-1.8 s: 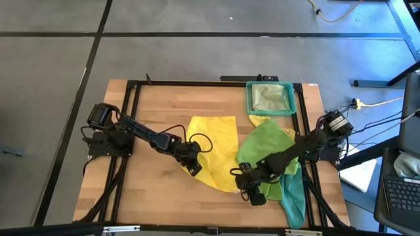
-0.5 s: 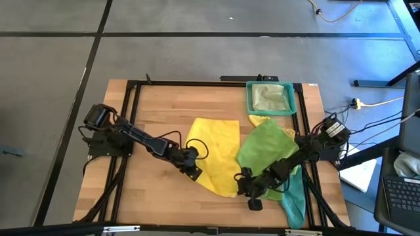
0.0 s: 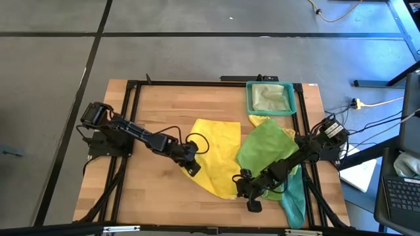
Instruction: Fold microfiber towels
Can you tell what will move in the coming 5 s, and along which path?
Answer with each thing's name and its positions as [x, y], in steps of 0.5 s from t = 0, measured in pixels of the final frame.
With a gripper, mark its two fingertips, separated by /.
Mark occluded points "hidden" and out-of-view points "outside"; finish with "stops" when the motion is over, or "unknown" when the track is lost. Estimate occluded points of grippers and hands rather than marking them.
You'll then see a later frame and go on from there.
yellow microfiber towel: [215, 157] [215, 157] [215, 157] [215, 157] [215, 158] [214, 156] [211, 143] [204, 120] [199, 92] [196, 92] [201, 104]
robot's left gripper: [197, 167]/[197, 167] [189, 166]/[192, 171] [193, 172]/[195, 177] [197, 168]/[199, 174] [193, 175]/[195, 179] [196, 173]/[196, 173] [187, 142]/[187, 142] [178, 107]/[178, 107] [172, 82]/[172, 82] [169, 81]/[169, 81] [169, 80]/[169, 80]
robot's right gripper: [240, 196]/[240, 196] [240, 196]/[240, 196] [239, 195]/[239, 195] [238, 195]/[238, 194] [239, 196]/[239, 196] [235, 189]/[235, 189] [235, 156]/[235, 156] [229, 108]/[229, 108] [231, 64]/[231, 64] [226, 76]/[226, 76] [226, 76]/[226, 76]

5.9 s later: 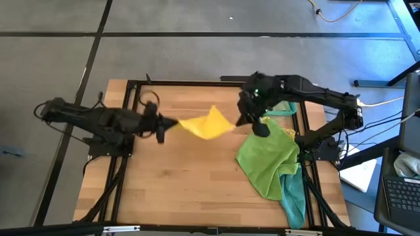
yellow microfiber towel: [208, 125] [206, 146] [204, 166] [204, 170] [203, 169] stops
robot's left gripper: [179, 123]/[179, 123] [180, 180]/[180, 180] [184, 201]/[184, 201] [178, 187]/[178, 187] [179, 176]/[179, 176] [176, 171]/[176, 171] [176, 167]/[176, 167] [175, 166]/[175, 166] [172, 163]/[173, 164] [168, 160]/[170, 161] [161, 155]/[164, 156]
robot's right gripper: [236, 127]/[236, 127] [249, 168]/[249, 168] [245, 178]/[245, 178] [236, 163]/[236, 163] [235, 157]/[235, 157] [228, 152]/[228, 152] [228, 151]/[228, 151] [228, 150]/[228, 149] [227, 150]/[227, 148] [228, 150]/[228, 148] [230, 150]/[230, 149]

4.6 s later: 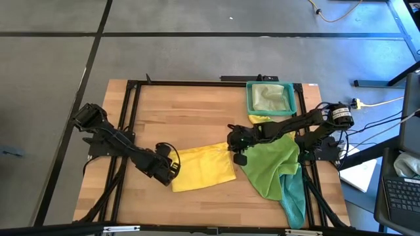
robot's left gripper: [167, 160]/[169, 161] [161, 155]/[164, 156] [172, 159]/[175, 160] [173, 156]/[176, 157] [169, 152]/[172, 153] [166, 152]/[168, 154] [166, 151]/[168, 152] [170, 180]/[171, 182] [175, 189]/[177, 196] stops
robot's right gripper: [228, 150]/[228, 148] [230, 150]/[231, 148] [226, 165]/[226, 163] [220, 156]/[220, 155] [219, 143]/[219, 141] [220, 140]/[220, 139] [221, 146]/[221, 144] [235, 159]/[234, 158] [243, 170]/[243, 168] stops

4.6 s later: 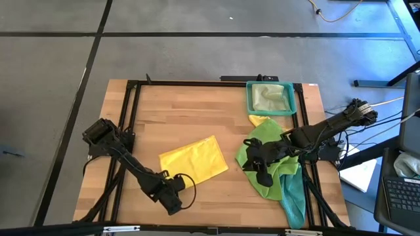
yellow microfiber towel: [194, 164] [194, 164] [194, 165] [200, 160] [204, 160] [207, 161] [209, 162] [209, 162] [211, 162] stops
robot's left gripper: [174, 190]/[177, 198] [173, 188]/[175, 195] [174, 191]/[175, 193] [192, 189]/[192, 189] [208, 185]/[208, 185] [212, 182]/[212, 182] [214, 181]/[214, 181] [214, 181]/[214, 181] [214, 179]/[215, 180] [209, 170]/[210, 171] [201, 183]/[205, 189]
robot's right gripper: [243, 171]/[243, 168] [242, 171]/[242, 168] [240, 168]/[240, 165] [238, 182]/[237, 179] [226, 187]/[223, 179] [218, 182]/[216, 174] [214, 186]/[211, 178] [213, 182]/[212, 179] [216, 183]/[216, 182] [221, 179]/[220, 179] [220, 171]/[219, 170]

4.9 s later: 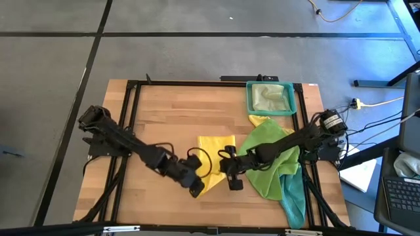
yellow microfiber towel: [215, 163] [215, 163] [215, 162] [215, 162] [214, 162] [214, 161] [217, 157] [216, 152] [214, 145] [212, 145] [206, 143]
robot's left gripper: [200, 181]/[204, 186] [199, 182]/[205, 189] [201, 182]/[207, 191] [203, 185]/[210, 193] [204, 188]/[208, 192] [205, 192]/[205, 192] [204, 169]/[204, 169] [202, 153]/[202, 153] [202, 145]/[202, 145] [197, 148]/[197, 148] [192, 143]/[192, 143]
robot's right gripper: [220, 171]/[219, 170] [220, 172]/[220, 171] [220, 172]/[220, 171] [219, 172]/[219, 172] [220, 171]/[220, 170] [225, 168]/[225, 168] [230, 158]/[230, 157] [229, 142]/[229, 142] [227, 134]/[227, 134] [224, 135]/[224, 133] [227, 136]/[228, 130]

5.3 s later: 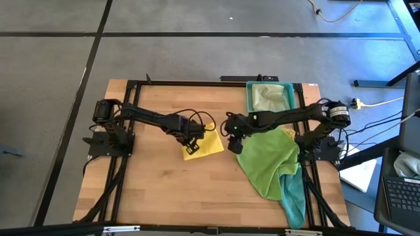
yellow microfiber towel: [201, 141] [199, 138] [198, 137] [198, 137] [198, 137] [198, 137] [197, 137] [197, 137] [198, 142] [199, 147] [197, 148]
robot's left gripper: [187, 140]/[187, 140] [186, 133]/[186, 133] [180, 127]/[183, 130] [182, 129]/[185, 132] [183, 145]/[184, 149] [189, 142]/[190, 147] [188, 145]/[189, 149] [186, 144]/[187, 148] [184, 157]/[186, 161] [188, 160]/[191, 164] [189, 160]/[191, 164]
robot's right gripper: [228, 140]/[229, 134] [221, 151]/[221, 144] [217, 151]/[218, 145] [217, 150]/[217, 143] [215, 154]/[214, 148] [216, 155]/[215, 149] [215, 155]/[215, 149] [215, 152]/[215, 146] [216, 148]/[219, 145] [215, 150]/[220, 149] [209, 151]/[214, 149]

